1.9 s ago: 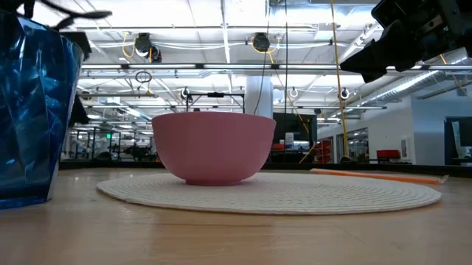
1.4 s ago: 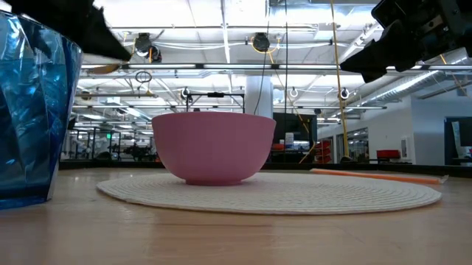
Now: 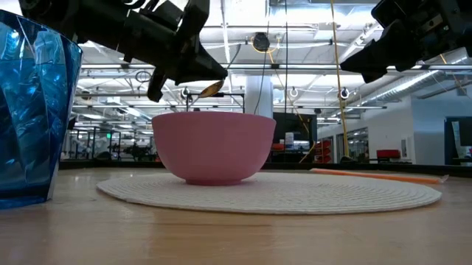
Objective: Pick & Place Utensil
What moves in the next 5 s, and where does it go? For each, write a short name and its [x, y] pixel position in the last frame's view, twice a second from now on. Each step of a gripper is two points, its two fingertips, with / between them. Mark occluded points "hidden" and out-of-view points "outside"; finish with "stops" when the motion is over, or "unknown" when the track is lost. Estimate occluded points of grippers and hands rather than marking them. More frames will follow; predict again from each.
green-handled gold spoon: [222, 77] [221, 86] [221, 95] [224, 95] [233, 85] [237, 77] [236, 78] [236, 78] [237, 76] [240, 77] [237, 81]
robot's left gripper: [225, 73]/[225, 73] [218, 88]/[218, 88] [218, 96]/[218, 96] [222, 104]/[222, 104] [234, 93]/[234, 93] [237, 79]/[237, 79] [235, 79]/[235, 79] [235, 79]/[235, 79] [233, 82]/[234, 82] [236, 82]/[239, 79] [207, 56]/[209, 50]
robot's right gripper: [343, 73]/[339, 77] [343, 73]/[339, 77] [343, 72]/[339, 76] [340, 62]/[336, 66] [313, 47]/[308, 59] [259, 65]/[259, 80] [251, 62]/[252, 74] [245, 63]/[246, 69] [246, 66]/[246, 66] [246, 67]/[246, 67] [246, 72]/[246, 72]

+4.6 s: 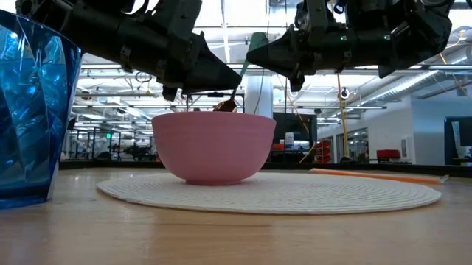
green-handled gold spoon: [240, 78] [237, 81] [232, 92] [226, 107] [222, 120] [224, 126] hidden hidden hidden hidden hidden
robot's left gripper: [236, 84]/[239, 80] [193, 53]/[194, 49] [146, 53]/[148, 51] [138, 58]/[140, 56] stops
robot's right gripper: [245, 68]/[245, 68] [246, 73]/[246, 73] [216, 90]/[216, 90] [218, 106]/[218, 106] [218, 108]/[219, 109] [223, 117]/[223, 117] [221, 125]/[221, 126] [219, 123]/[219, 124] [219, 120]/[219, 126] [218, 118]/[219, 124] [234, 69]/[231, 79]

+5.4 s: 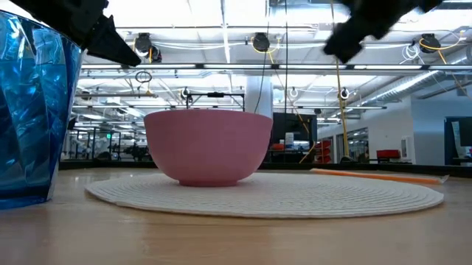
robot's left gripper: [138, 63]/[142, 62] [140, 66]/[144, 65] [134, 80]/[138, 81] [134, 82]/[138, 83] stops
robot's right gripper: [329, 52]/[321, 62] [419, 112]/[415, 125] [452, 114]/[453, 127] outside outside outside outside outside outside outside outside

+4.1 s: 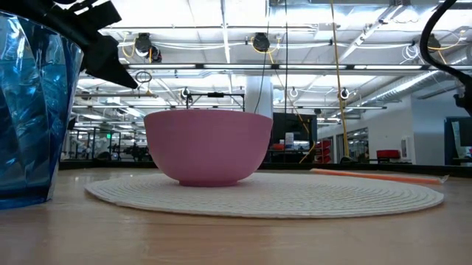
blue-handled fork: hidden hidden [466, 188] [467, 188] [468, 188] [469, 187] [469, 187] [442, 163] [415, 140] [352, 78] [276, 40]
robot's left gripper: [134, 84]/[138, 86] [133, 85]/[138, 86] [134, 84]/[138, 86] [134, 84]/[138, 85] [134, 84]/[138, 85] [134, 84]/[138, 85] [134, 84]/[138, 86] [134, 84]/[139, 85] [135, 84]/[139, 85] [138, 80]/[143, 80] [161, 60]/[166, 55]
robot's right gripper: outside outside outside outside outside outside outside [470, 186]/[470, 186] [417, 160]/[417, 160] [341, 89]/[341, 89] [271, 45]/[271, 45]

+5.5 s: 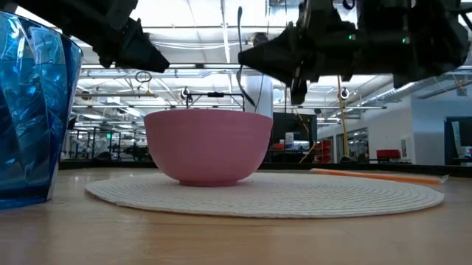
blue-handled fork: [242, 59] [226, 89] [221, 111] [223, 118] [222, 117] [221, 118] [221, 119] hidden hidden hidden hidden
robot's left gripper: [166, 69]/[170, 65] [158, 77]/[162, 75] [157, 77]/[162, 76] [157, 77]/[162, 76] [157, 77]/[162, 76] [157, 77]/[162, 76] [157, 78]/[162, 76] [166, 76]/[167, 69] [186, 100]/[187, 93] [186, 100]/[187, 93] [186, 95]/[186, 90]
robot's right gripper: [237, 70]/[237, 70] [213, 94]/[213, 94] [218, 115]/[218, 115] [219, 127]/[219, 127] [217, 125]/[217, 125] [216, 124]/[218, 126] [217, 124]/[218, 126] [215, 121]/[217, 123] [215, 121]/[216, 123] [212, 116]/[213, 117] [235, 95]/[235, 96]

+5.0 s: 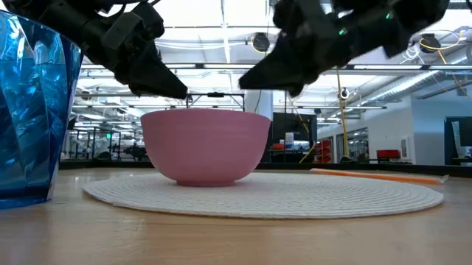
translucent blue cup: [26, 110] [26, 110] [26, 110] [26, 110] [26, 110] [6, 96] [7, 100] [96, 66] [184, 32] [244, 23] [260, 53]
robot's left gripper: [186, 95]/[186, 90] [175, 68]/[173, 62] [122, 48]/[110, 33] [72, 49]/[54, 28] [45, 88]/[26, 67] [29, 87]/[27, 85] [21, 103]/[19, 102] [56, 56]/[55, 55] [160, 14]/[159, 13] outside [257, 26]/[257, 25]
robot's right gripper: [235, 95]/[235, 96] [319, 72]/[318, 73] [376, 78]/[372, 80] [381, 74]/[366, 83] [382, 73]/[366, 83] [382, 73]/[366, 83] [382, 73]/[366, 83] [382, 76]/[366, 85] [381, 77]/[366, 86] [381, 77]/[366, 86] [391, 73]/[373, 84]

